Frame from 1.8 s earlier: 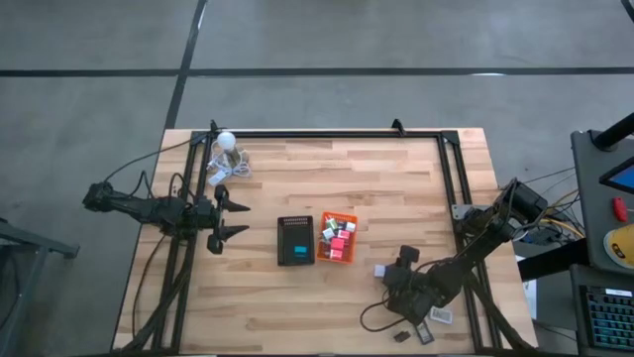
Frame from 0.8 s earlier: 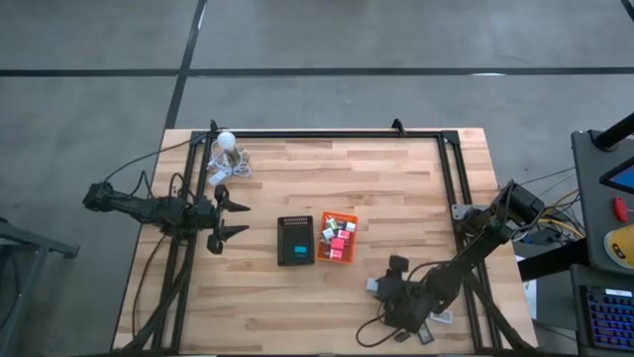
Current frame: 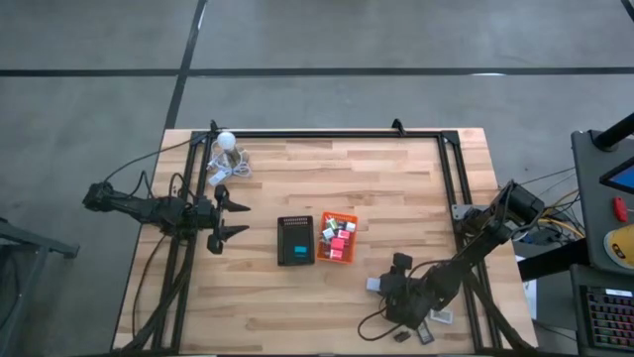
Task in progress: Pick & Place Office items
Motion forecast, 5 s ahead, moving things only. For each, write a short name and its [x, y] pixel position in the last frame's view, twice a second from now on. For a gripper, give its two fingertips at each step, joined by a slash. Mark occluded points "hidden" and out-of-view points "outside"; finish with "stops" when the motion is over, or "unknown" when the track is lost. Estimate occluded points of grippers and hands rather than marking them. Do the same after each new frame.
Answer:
pale blue box: [376, 285] [376, 286] [369, 280] [361, 274] [327, 250] [300, 233] hidden hidden hidden hidden hidden
robot's right gripper: [378, 292]/[380, 279] [378, 293]/[381, 280] [379, 292]/[380, 282] [364, 284]/[367, 273] [330, 256]/[333, 245] [297, 241]/[301, 232] [297, 239]/[301, 230] [299, 244]/[303, 235] stops

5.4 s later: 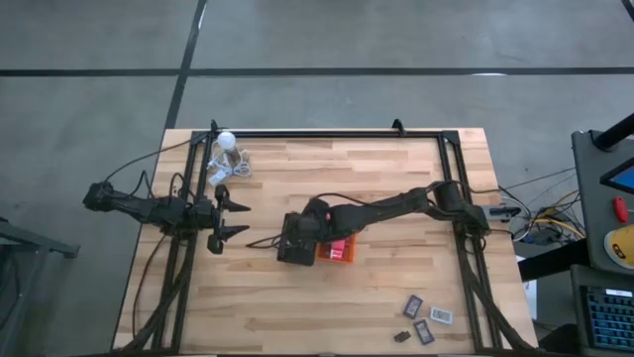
robot's right gripper: [295, 238]/[300, 224] [298, 252]/[302, 238] [328, 280]/[334, 266] [359, 316]/[362, 300] outside/[396, 343] outside/[402, 343] [405, 347]/[404, 331] [403, 340]/[402, 325] [402, 343]/[400, 327] [401, 337]/[400, 331] [401, 337]/[400, 332]

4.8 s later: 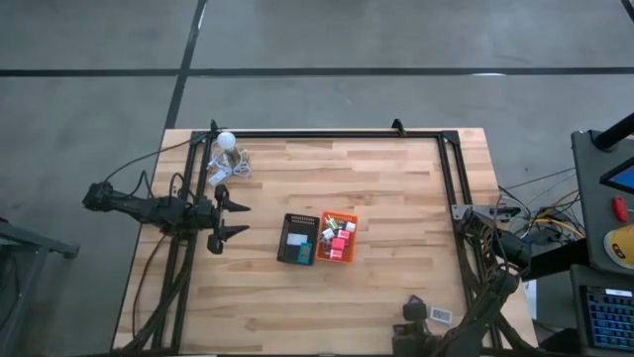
robot's right gripper: [401, 337]/[400, 332] [394, 332]/[394, 327] [369, 311]/[369, 306] [328, 265]/[329, 260] [301, 235]/[303, 231] [296, 242]/[298, 238] [297, 247]/[299, 243] [297, 248]/[299, 241] stops

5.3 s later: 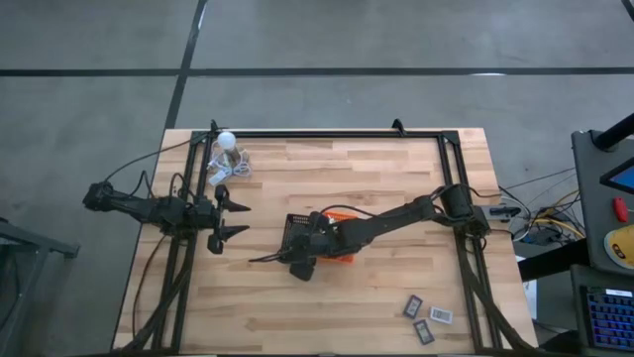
robot's right gripper: [292, 249]/[296, 239] [306, 271]/[309, 260] [347, 292]/[353, 282] [395, 297]/[404, 295] [407, 298]/[416, 298] [400, 302]/[407, 299] [393, 313]/[392, 304] [402, 315]/[400, 309] [403, 313]/[401, 307] [390, 332]/[388, 326] [393, 333]/[391, 327]

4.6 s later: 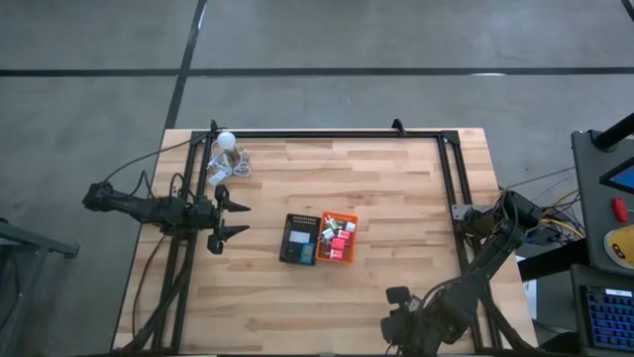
robot's right gripper: [388, 334]/[387, 329] [395, 334]/[391, 328] [415, 333]/[406, 318] [425, 320]/[412, 305] [422, 308]/[409, 296] [420, 311]/[407, 298] [420, 310]/[407, 299] [419, 309]/[408, 300] [417, 308]/[409, 301] [416, 311]/[407, 305] [404, 312]/[394, 306]

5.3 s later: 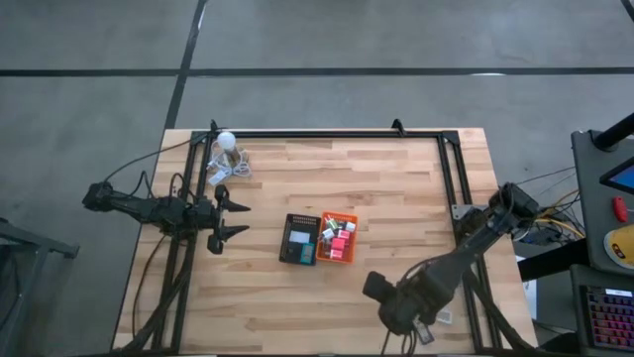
robot's right gripper: [393, 305]/[382, 300] [370, 277]/[360, 273] [349, 248]/[339, 246] [323, 230]/[314, 229] [305, 226]/[296, 225] [305, 229]/[296, 227] [306, 232]/[297, 230] [306, 234]/[296, 232] [307, 236]/[294, 232] [307, 236]/[294, 232] [306, 256]/[297, 244]

